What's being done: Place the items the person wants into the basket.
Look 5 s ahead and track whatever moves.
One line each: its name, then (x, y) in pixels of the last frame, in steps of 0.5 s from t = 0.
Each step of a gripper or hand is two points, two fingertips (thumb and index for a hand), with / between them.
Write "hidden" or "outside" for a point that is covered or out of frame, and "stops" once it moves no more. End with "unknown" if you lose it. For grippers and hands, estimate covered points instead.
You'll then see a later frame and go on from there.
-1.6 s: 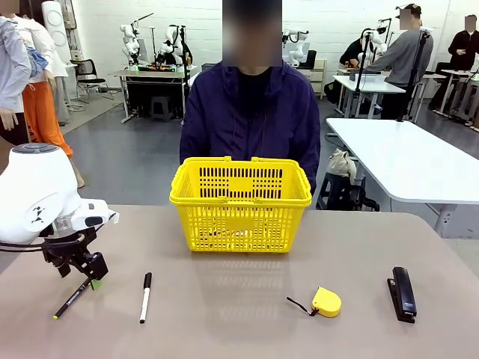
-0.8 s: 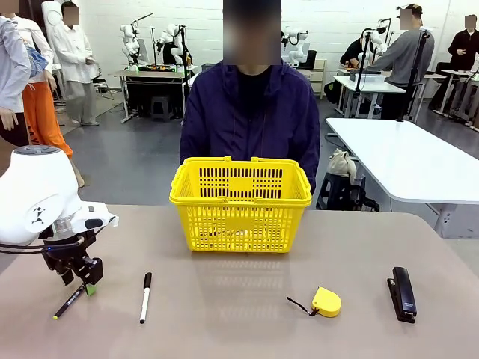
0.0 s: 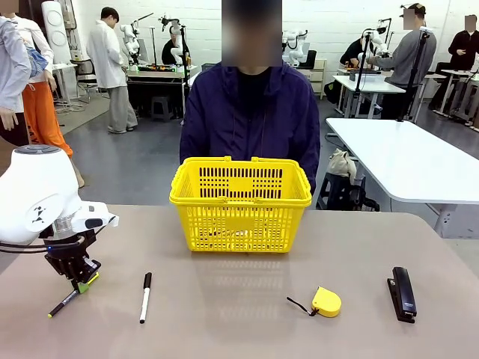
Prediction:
black marker with yellow cap: (73, 295) (62, 260) (50, 210) (45, 166) (51, 164) (84, 158) (160, 149) (206, 159) (219, 177) (219, 178) (220, 183)
robot's left gripper: (81, 289)/(77, 288) (81, 279)/(77, 278) (48, 197)/(44, 195) (62, 160)/(59, 158) (62, 160)/(59, 158) (73, 159)/(70, 157) (174, 147)/(173, 144) (214, 164)/(214, 161) (224, 178)/(224, 176) (224, 179)/(224, 177) (225, 185)/(225, 183)

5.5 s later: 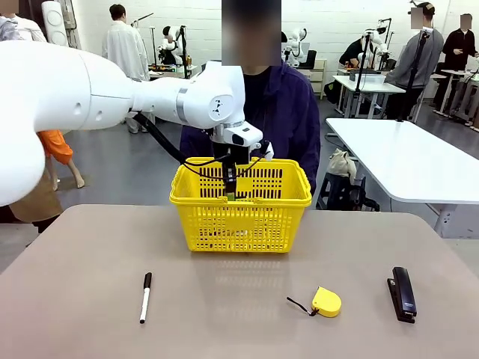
black marker with yellow cap: (225, 199) (228, 211) (231, 245) stops
robot's left gripper: (230, 201)/(230, 199) (231, 212)/(231, 210) (233, 211)/(232, 198) (233, 211)/(232, 198) (233, 210)/(232, 196) (233, 211)/(232, 197) (234, 210)/(232, 196) (197, 169)/(196, 150) (106, 193)/(105, 171) (111, 196)/(110, 178) (109, 196)/(108, 177)

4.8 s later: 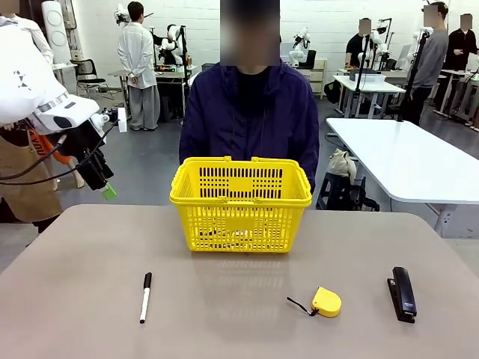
human hand: outside outside outside outside (138, 157)/(129, 162) (141, 174)/(133, 184) (145, 195)/(138, 212) (150, 216)/(143, 239) (151, 216)/(144, 239) (157, 209)/(150, 231) (159, 207)/(152, 229)
robot's left gripper: (110, 196)/(109, 177) (109, 196)/(108, 177) (36, 153)/(51, 137) outside outside outside outside outside outside/(7, 132) (108, 178)/(97, 172) (131, 211)/(104, 199)

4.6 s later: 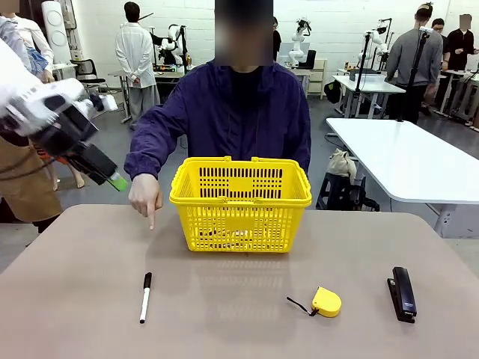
human hand: (159, 207)/(152, 229) (159, 207)/(152, 229) (160, 206)/(151, 228) (160, 206)/(151, 228) (160, 206)/(151, 227) (160, 206)/(151, 227) (159, 206)/(151, 227) (160, 202)/(152, 221) (165, 194)/(156, 207) outside outside
robot's left gripper: (120, 186)/(103, 181) (127, 218)/(100, 204) (119, 226)/(92, 213) (121, 225)/(93, 211) (128, 240)/(92, 230) (152, 275)/(110, 270) (163, 277)/(124, 278) (161, 283)/(122, 286) (162, 290)/(123, 294) (152, 298)/(139, 299) (147, 298)/(146, 298)

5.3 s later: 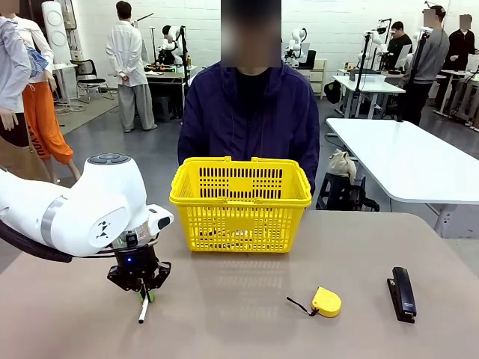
white marker with black cap: (147, 298) (147, 289) (110, 239) (112, 220) (114, 201) (145, 169) (203, 160) (224, 172) (225, 190) (227, 211) (230, 232)
robot's left gripper: (150, 297)/(143, 298) (149, 288)/(144, 288) (112, 236)/(107, 235) (109, 200)/(104, 199) (109, 201)/(104, 200) (141, 171)/(137, 169) (209, 160)/(206, 158) (228, 174)/(226, 172) (223, 192)/(221, 190) (226, 203)/(224, 200) (229, 206)/(223, 200)

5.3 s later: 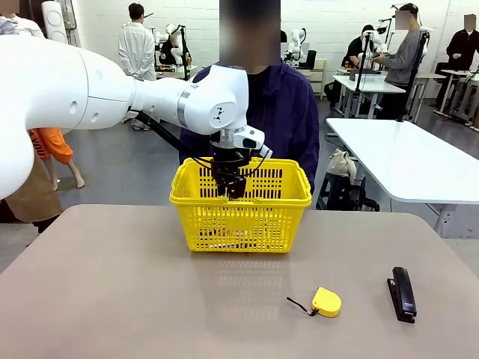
robot's left gripper: (234, 206)/(220, 192) (235, 205)/(220, 189) (226, 186)/(210, 170) (151, 176)/(129, 157) (113, 212)/(92, 191) (114, 211)/(93, 190) (114, 210)/(93, 189) (38, 158)/(39, 143) outside outside outside

